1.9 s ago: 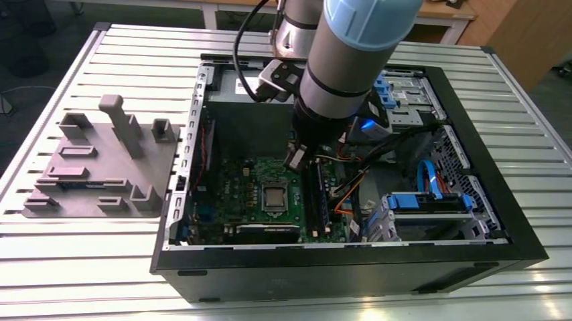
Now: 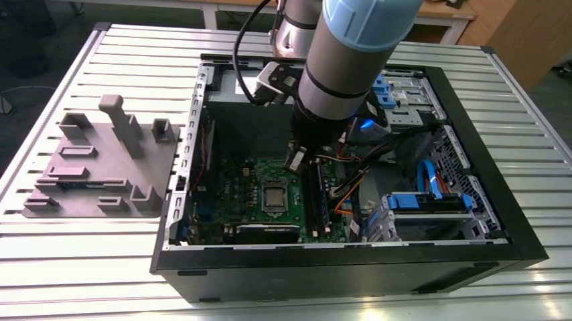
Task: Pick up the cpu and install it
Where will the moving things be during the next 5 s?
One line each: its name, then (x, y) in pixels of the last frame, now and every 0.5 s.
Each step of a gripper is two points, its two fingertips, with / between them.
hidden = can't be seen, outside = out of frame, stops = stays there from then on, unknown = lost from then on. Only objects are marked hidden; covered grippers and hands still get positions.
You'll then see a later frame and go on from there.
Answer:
gripper: (301, 168)/(301, 168) (301, 170)/(301, 170) (301, 173)/(301, 173) (301, 174)/(301, 174) (301, 174)/(301, 174) (301, 174)/(301, 174) (301, 175)/(301, 175) (300, 176)/(300, 176) stops

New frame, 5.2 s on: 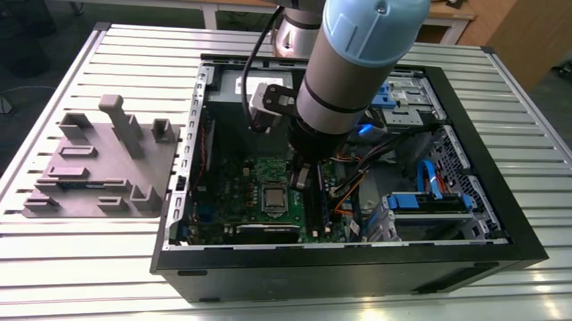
gripper: (298, 181)/(298, 181) (298, 181)/(298, 181) (298, 181)/(298, 181) (297, 182)/(297, 182) (297, 185)/(297, 185) (296, 188)/(296, 188) (296, 192)/(296, 192) (297, 195)/(297, 195) (297, 198)/(297, 198) (297, 200)/(297, 200) (296, 202)/(296, 203)

